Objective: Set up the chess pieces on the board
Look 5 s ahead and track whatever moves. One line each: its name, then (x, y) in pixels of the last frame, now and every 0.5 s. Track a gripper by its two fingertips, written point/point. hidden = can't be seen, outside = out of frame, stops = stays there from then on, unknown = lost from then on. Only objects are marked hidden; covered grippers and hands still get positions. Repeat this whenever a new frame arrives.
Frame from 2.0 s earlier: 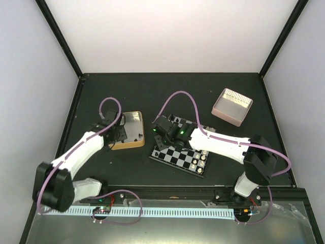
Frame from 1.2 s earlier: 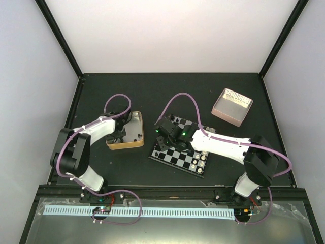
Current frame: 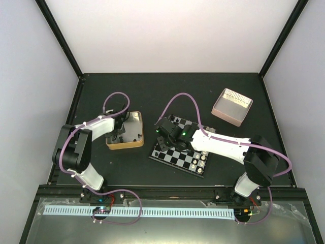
black pawn: (113, 139) hidden hidden hidden hidden hidden hidden hidden (164, 150) stops
left gripper: (115, 139)/(112, 139) (131, 140)/(127, 141) (146, 140)/(143, 142) (158, 145)/(155, 146) (166, 150)/(162, 152) (166, 150)/(162, 152) (166, 150)/(162, 152) (159, 144)/(154, 145) (139, 127)/(133, 129) (134, 118)/(128, 119) (135, 120)/(131, 121)
right gripper: (161, 150)/(166, 150) (169, 147)/(173, 148) (176, 144)/(180, 146) (181, 141)/(185, 144) (185, 140)/(189, 143) stops

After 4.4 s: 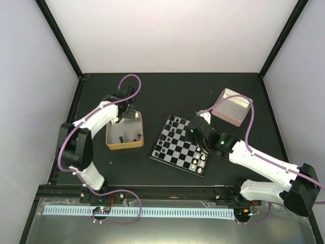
gold metal tin: (125, 131) (125, 131) (124, 130) (130, 129) stops
tall black chess piece: (121, 139) (121, 139) (121, 139) (126, 144) (137, 130) (145, 122) (143, 128) (142, 131) (142, 131) (141, 130) (142, 126)
black chess piece: (135, 140) (135, 140) (135, 140) (146, 132) (147, 124) (147, 118) (144, 118) (143, 118) (144, 118) stops
small black chess piece: (140, 135) (140, 135) (139, 135) (149, 130) (149, 121) (148, 114) (146, 114) stops
left gripper: (133, 117)/(127, 118) (135, 120)/(131, 121) (134, 119)/(131, 119) (131, 117)/(128, 117) (125, 119)/(122, 119) (124, 121)/(120, 121) (132, 123)/(128, 125) (138, 122)/(134, 127) (143, 119)/(137, 127) (144, 117)/(138, 126) (143, 116)/(138, 125)

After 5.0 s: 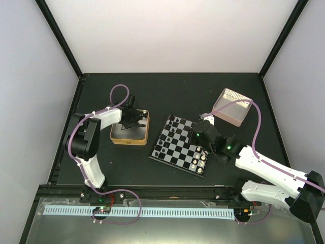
tall black chess piece: (142, 126) (142, 125) (141, 127) (142, 130) (141, 130) (141, 128) (141, 127) (141, 127) (143, 133) (144, 136) hidden
black chess piece: (145, 116) (145, 116) (145, 116) (145, 116) (145, 116) (145, 116) (144, 117) (142, 119) (144, 119) (153, 120) (161, 118)
left gripper: (143, 116)/(138, 125) (143, 114)/(137, 121) (144, 116)/(139, 122) (143, 114)/(137, 120) (144, 115)/(139, 120) (143, 114)/(138, 120) (143, 117)/(139, 121) (142, 118)/(139, 123) (145, 118)/(144, 122) (153, 119)/(152, 122) (160, 117)/(159, 119)
right gripper: (189, 142)/(192, 144) (189, 142)/(192, 144) (189, 142)/(192, 144) (189, 142)/(192, 144) (189, 142)/(192, 144) (195, 144)/(198, 147) (196, 144)/(200, 147) (195, 144)/(199, 147) (175, 137)/(180, 143) (167, 119)/(166, 126) (163, 115)/(163, 120)

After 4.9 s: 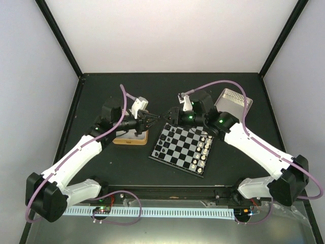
black chess piece: (160, 117) (161, 118) (161, 120) (166, 121) hidden hidden hidden hidden hidden (158, 148) (158, 148)
left gripper: (160, 116)/(159, 119) (160, 118)/(159, 120) (160, 120)/(159, 122) (158, 120)/(155, 124) (139, 112)/(128, 114) (133, 110)/(118, 111) (134, 111)/(119, 111) (134, 111)/(119, 111) (135, 113)/(126, 116) (137, 116)/(137, 125) (137, 120)/(133, 129)
right gripper: (163, 115)/(164, 119) (162, 117)/(163, 120) (161, 119)/(162, 122) (165, 119)/(166, 122) (163, 140)/(165, 142) (159, 150)/(162, 152) (156, 152)/(160, 154) (156, 153)/(160, 155) (157, 151)/(161, 152) (158, 146)/(163, 147) (162, 146)/(167, 147)

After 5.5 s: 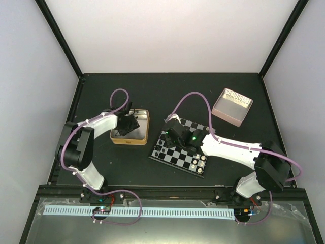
left gripper: (138, 125)/(127, 134) (138, 122)/(128, 129) (138, 120)/(127, 125) (138, 121)/(128, 124) (138, 125)/(131, 127) (138, 131)/(133, 133) (138, 134)/(134, 135) (138, 131)/(134, 132) (137, 125)/(133, 126) (139, 125)/(136, 126) (139, 127)/(136, 127)

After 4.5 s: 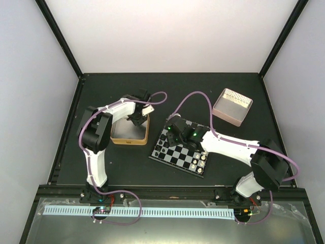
tall black chess piece: hidden hidden hidden hidden (178, 122) (179, 124) (178, 125) (175, 124) (172, 125) hidden hidden
left gripper: (140, 125)/(136, 126) (139, 127)/(136, 128) (141, 125)/(137, 126) (158, 123)/(155, 125) (175, 122)/(174, 125) (178, 123)/(177, 126) (171, 122)/(169, 127) (159, 119)/(155, 126) (142, 113)/(132, 114) (130, 112)/(117, 113) (131, 112)/(118, 113)
right gripper: (169, 145)/(174, 146) (169, 145)/(174, 146) (173, 144)/(177, 145) (176, 133)/(179, 137) (179, 121)/(181, 128) (179, 121)/(180, 127) (176, 122)/(178, 127) (174, 122)/(175, 126) (169, 127)/(171, 130) (164, 135)/(167, 136) (162, 136)/(166, 138)

